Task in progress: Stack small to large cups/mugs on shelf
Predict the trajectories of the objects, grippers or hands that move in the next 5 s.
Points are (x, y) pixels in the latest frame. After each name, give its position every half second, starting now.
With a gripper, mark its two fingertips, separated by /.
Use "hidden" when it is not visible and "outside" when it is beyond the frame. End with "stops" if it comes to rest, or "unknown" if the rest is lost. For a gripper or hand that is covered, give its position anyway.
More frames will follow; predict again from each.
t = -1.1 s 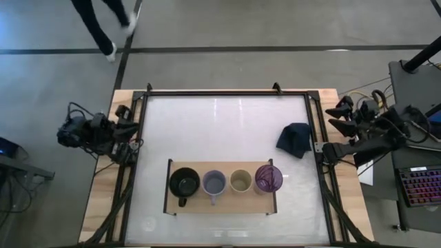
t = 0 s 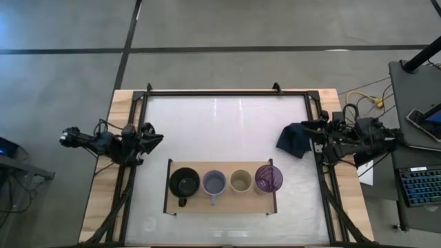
robot's left gripper: (164, 138)/(163, 140) (164, 138)/(163, 140) (164, 138)/(163, 140) (165, 139)/(165, 141) (173, 148)/(173, 149) stops
robot's right gripper: (301, 129)/(301, 123) (296, 135)/(295, 128) (291, 141)/(288, 134) (281, 145)/(280, 139) stops

